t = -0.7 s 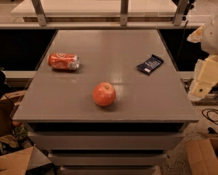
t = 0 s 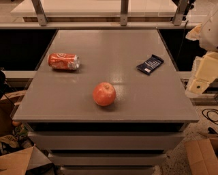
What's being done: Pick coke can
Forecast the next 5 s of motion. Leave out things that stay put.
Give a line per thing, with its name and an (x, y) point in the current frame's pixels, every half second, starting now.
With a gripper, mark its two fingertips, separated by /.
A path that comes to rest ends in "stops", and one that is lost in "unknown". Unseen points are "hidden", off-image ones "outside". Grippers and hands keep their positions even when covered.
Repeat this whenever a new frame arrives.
robot gripper: (190, 95)/(187, 37) (167, 82)/(166, 33) (143, 69)/(145, 30) (120, 61)/(123, 28) (97, 62)/(102, 30) (82, 65)/(88, 34) (69, 68)/(76, 37) (58, 71)/(67, 41) (53, 76)/(62, 45) (54, 80)/(62, 49) (59, 83)/(66, 53)

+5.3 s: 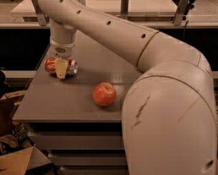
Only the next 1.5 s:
red coke can: (61, 66) (62, 63) (63, 57) (63, 50)
robot gripper: (61, 78)/(64, 63) (63, 75)/(65, 60) (64, 68)/(66, 54) (64, 61)/(67, 48)

